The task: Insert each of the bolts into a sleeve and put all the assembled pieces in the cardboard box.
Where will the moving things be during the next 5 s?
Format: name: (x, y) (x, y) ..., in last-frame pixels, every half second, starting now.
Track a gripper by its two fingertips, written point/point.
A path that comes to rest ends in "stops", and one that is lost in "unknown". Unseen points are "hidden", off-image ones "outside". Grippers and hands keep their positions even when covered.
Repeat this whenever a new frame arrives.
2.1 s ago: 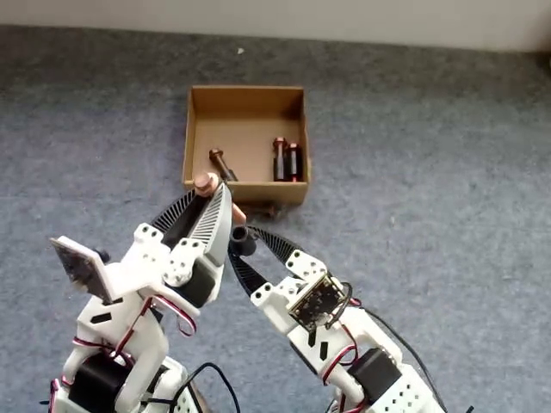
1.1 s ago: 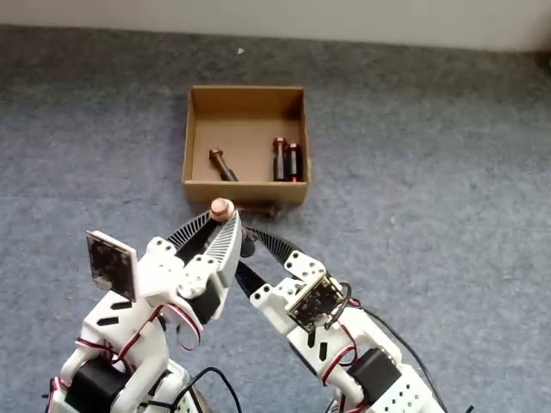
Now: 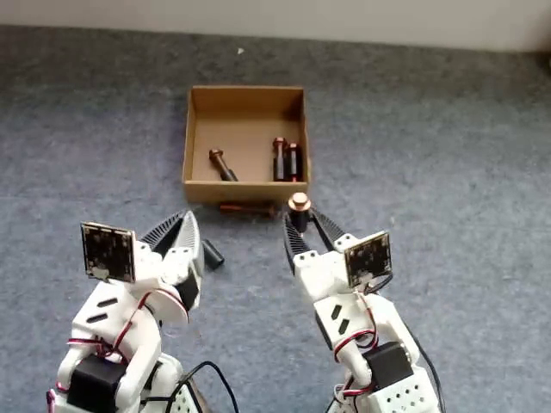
copper bolt: (299, 213) (311, 216) (299, 176) (281, 144) (268, 151) (243, 157) (231, 159) stops
black sleeve: (299, 219) (311, 221) (299, 181) (281, 148) (269, 161) (249, 170) (238, 170) stops
left gripper: (184, 212)/(190, 212) (169, 231)/(174, 232) (172, 247)/(177, 248) (172, 247)/(177, 248) (165, 246)/(171, 247) (147, 240)/(153, 241) (138, 236)/(144, 237) stops
right gripper: (286, 214)/(310, 208) (297, 219)/(320, 213) (285, 181)/(309, 173) (269, 144)/(292, 139) (267, 152)/(290, 145) (264, 170)/(284, 162) (238, 209)/(258, 199) (200, 260)/(222, 243) (204, 256)/(223, 244) (217, 255)/(236, 244) (243, 277)/(262, 266)

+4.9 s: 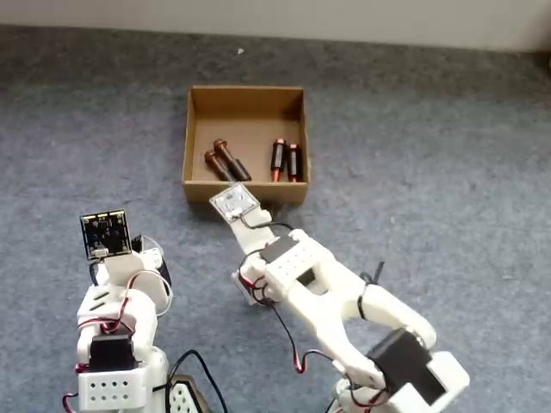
copper bolt: (231, 159) (231, 159) (231, 159) (231, 159) (231, 159) (231, 159) (231, 159) (232, 155) (236, 147) (235, 149) hidden
cardboard box: (246, 145) (246, 145) (246, 145) (246, 145) (246, 145) (246, 145) (246, 145) (247, 140) (250, 132) stops
bolt with black sleeve: (220, 169) (220, 169) (220, 169) (220, 169) (220, 169) (220, 169) (220, 169) hidden (226, 158) (226, 159) hidden
bolt with black sleeve: (278, 161) (278, 161) (278, 161) (278, 161) (278, 161) (278, 161) (278, 161) (279, 155) (281, 144) (281, 144) hidden
bolt with black sleeve: (294, 164) (294, 164) (294, 164) (294, 164) (294, 164) (294, 164) (294, 164) (295, 158) (297, 145) (297, 145) hidden
left gripper: (138, 236)/(144, 237) (138, 236)/(144, 237) (138, 236)/(144, 237) (136, 237)/(142, 239) (160, 238)/(167, 243) (189, 230)/(195, 240) (225, 210)/(229, 227) (251, 197)/(255, 220) (257, 190)/(265, 216) (255, 191)/(262, 211) (245, 186)/(258, 203)
right gripper: (244, 277)/(262, 266) (243, 275)/(262, 264) (245, 271)/(264, 261) (303, 258)/(324, 251) (333, 241)/(353, 238) (352, 230)/(373, 229) (359, 228)/(380, 229) (364, 227)/(385, 230) stops

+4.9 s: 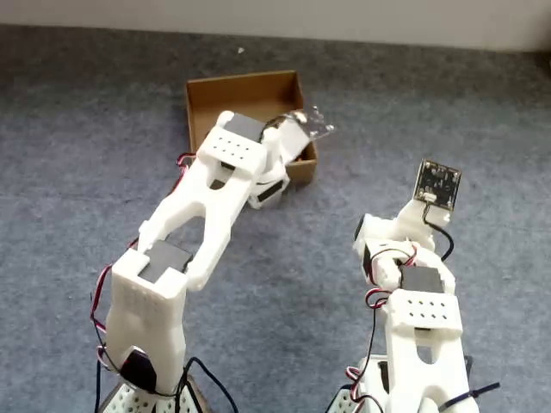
copper bolt: hidden (227, 233) (223, 237) (221, 240) (220, 237) (218, 235) (236, 206) (246, 198) (251, 199) (257, 200) (262, 200)
black sleeve: hidden hidden hidden hidden hidden hidden (325, 237) (288, 252) (280, 247) (272, 242) (264, 237)
left gripper: (247, 184)/(259, 200) (235, 194)/(252, 211) (222, 208)/(241, 227) (221, 221)/(236, 237) (222, 220)/(235, 232) (217, 208)/(232, 217) (227, 191)/(248, 196) (238, 180)/(259, 186) (243, 180)/(264, 186) (247, 180)/(268, 186) (252, 180)/(273, 187)
right gripper: (364, 227)/(385, 230) (364, 227)/(385, 230) (364, 227)/(385, 230) (364, 227)/(385, 230) (359, 225)/(380, 228) (346, 223)/(366, 223) (313, 230)/(335, 225) (275, 247)/(295, 237) (268, 244)/(288, 231) (261, 241)/(281, 225) (254, 238)/(274, 219)

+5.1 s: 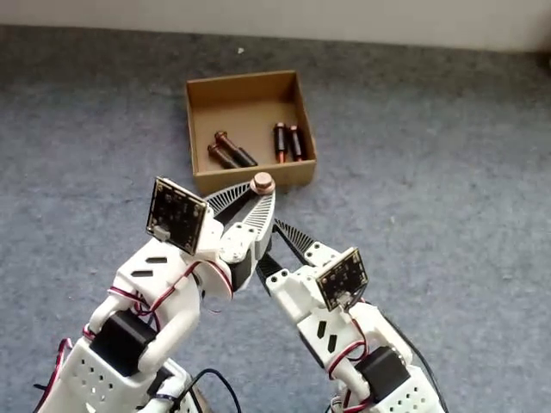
copper bolt: (263, 203) (273, 217) (291, 219) (318, 200) (306, 161) (289, 127) (275, 126) (261, 125) stops
black sleeve: (264, 237) (276, 231) (292, 222) (317, 203) (306, 164) (290, 131) (278, 132) (266, 132) stops
left gripper: (253, 182)/(274, 189) (263, 200)/(284, 208) (257, 206)/(298, 227) (208, 210)/(235, 222) (168, 237)/(175, 239) (173, 268)/(179, 270) (173, 271)/(180, 273) (174, 274)/(181, 276) stops
right gripper: (254, 238)/(274, 219) (266, 228)/(287, 212) (282, 221)/(305, 209) (305, 195)/(330, 189) (293, 158)/(317, 152) (276, 125)/(300, 120) (263, 124)/(289, 119) (250, 123)/(278, 117) (250, 124)/(272, 121) (278, 143)/(288, 142) (313, 180)/(321, 178)

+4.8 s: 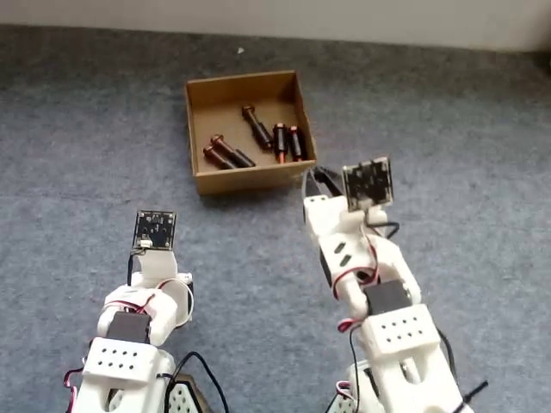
left gripper: (175, 275)/(182, 277) (175, 275)/(182, 277) (174, 276)/(181, 277) (172, 277)/(179, 279) (169, 280)/(176, 282) (168, 288)/(175, 290) stops
right gripper: (307, 169)/(316, 167) (321, 196)/(328, 194) (331, 224)/(337, 222) (330, 256)/(337, 255) (330, 282)/(337, 281) stops

